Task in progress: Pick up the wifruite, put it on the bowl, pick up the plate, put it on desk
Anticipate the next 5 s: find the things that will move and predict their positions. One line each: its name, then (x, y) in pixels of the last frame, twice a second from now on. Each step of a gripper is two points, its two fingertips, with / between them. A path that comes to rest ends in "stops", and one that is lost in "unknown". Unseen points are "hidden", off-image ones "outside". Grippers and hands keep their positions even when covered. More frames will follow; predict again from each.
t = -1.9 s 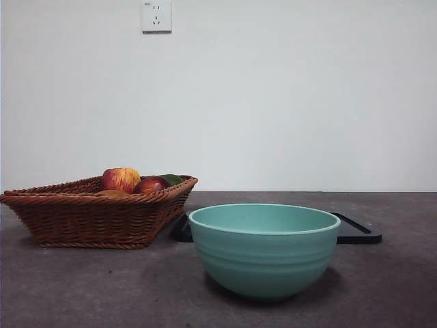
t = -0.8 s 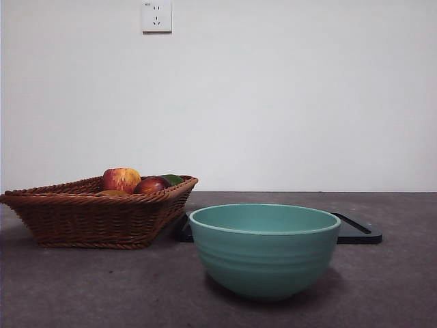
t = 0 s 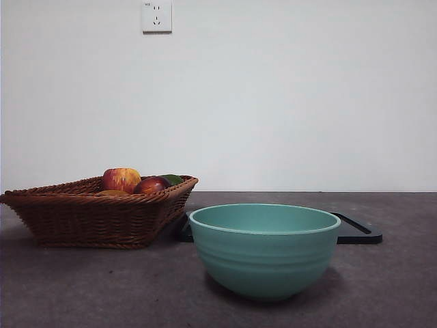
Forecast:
brown kiwifruit: (111, 204) (111, 204) (111, 204) (111, 204) (122, 154) (185, 124) (249, 197) (272, 251) stops
left gripper: outside outside (67, 103)/(119, 83) (83, 180)/(131, 172) (100, 152)/(150, 153) (167, 117)/(223, 124) (240, 192)/(292, 201) (263, 237)/(306, 242) (229, 104)/(274, 86) (94, 12)/(125, 0) (49, 70)/(77, 12)

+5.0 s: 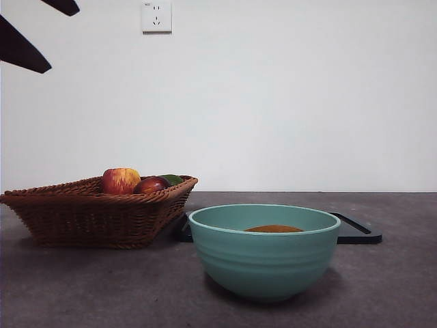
teal bowl: (264, 250) (264, 250) (263, 250) (258, 247) (253, 191) (256, 179) (259, 203) (259, 207) stops
right gripper: outside (336, 122)/(395, 165) (298, 215)/(330, 220) (297, 225)/(314, 228) (291, 176)/(299, 179) (288, 167)/(293, 170) (286, 191)/(296, 194) (290, 151)/(308, 156) (322, 37)/(344, 49) (399, 0)/(418, 16) (399, 17)/(417, 39)

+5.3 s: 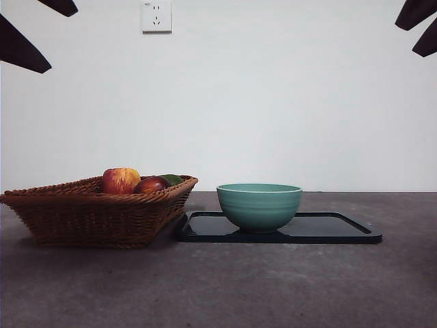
brown kiwifruit: hidden hidden hidden hidden hidden hidden hidden (261, 162) (217, 46) hidden hidden
left gripper: (49, 70)/(76, 13) (143, 59)/(170, 18) (228, 102)/(254, 86) (256, 164)/(280, 163) (256, 193)/(279, 196) (256, 208)/(277, 208) (258, 206)/(275, 207) (251, 154)/(273, 154) (204, 39)/(229, 36) outside outside
right gripper: (399, 27)/(417, 54) (400, 27)/(417, 54) (401, 24)/(418, 51) (403, 22)/(420, 51) (406, 20)/(422, 50) (406, 19)/(421, 50) (405, 19)/(421, 50) (403, 17)/(419, 48) (391, 9)/(407, 40) (385, 1)/(400, 29) (382, 0)/(398, 27)

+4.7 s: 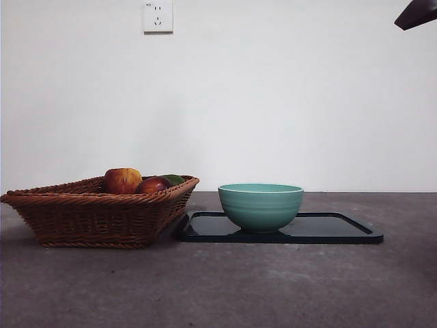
brown kiwifruit: hidden (94, 125) (101, 187) (106, 202) stops
teal bowl: (259, 207) (259, 207) (259, 207) (259, 207) (259, 207) (259, 207) (259, 207) (259, 207) (259, 207) (258, 153) (292, 45)
left gripper: outside (76, 115)/(110, 113) (86, 180)/(116, 178) (81, 159)/(120, 154) (65, 69)/(103, 46) (56, 50)/(90, 15) (52, 41)/(83, 0) stops
right gripper: (382, 0)/(398, 27) (382, 0)/(398, 27) (382, 0)/(398, 27) (380, 0)/(395, 26) (378, 1)/(395, 26) (374, 8)/(398, 33) (337, 52)/(369, 70) (290, 140)/(323, 149) (280, 199)/(296, 202) (287, 145)/(294, 148) (329, 39)/(337, 43)

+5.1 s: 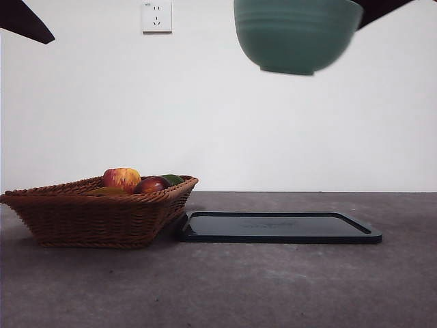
teal bowl: (296, 31) (283, 182) (270, 245) (271, 247) stops
left gripper: (52, 41)/(83, 0) (52, 41)/(83, 0) (52, 41)/(83, 0) (52, 41)/(83, 0) (52, 41)/(83, 0) (56, 28)/(72, 7) (59, 20)/(66, 11) outside outside outside outside
right gripper: (335, 26)/(343, 30) (318, 164)/(327, 168) (305, 227)/(316, 230) (311, 155)/(341, 166) (345, 66)/(382, 97) (394, 17)/(410, 41) (399, 26)/(406, 35) stops

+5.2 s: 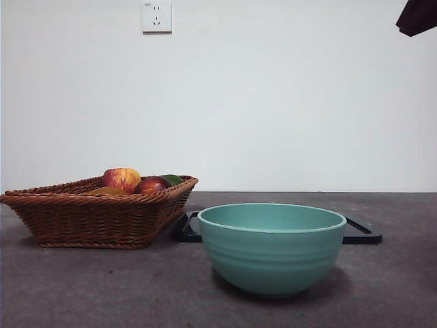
right gripper: (397, 25)/(405, 34) (397, 25)/(405, 34) (397, 25)/(405, 34) (397, 25)/(405, 34) (374, 3)/(380, 12) outside outside outside outside outside outside

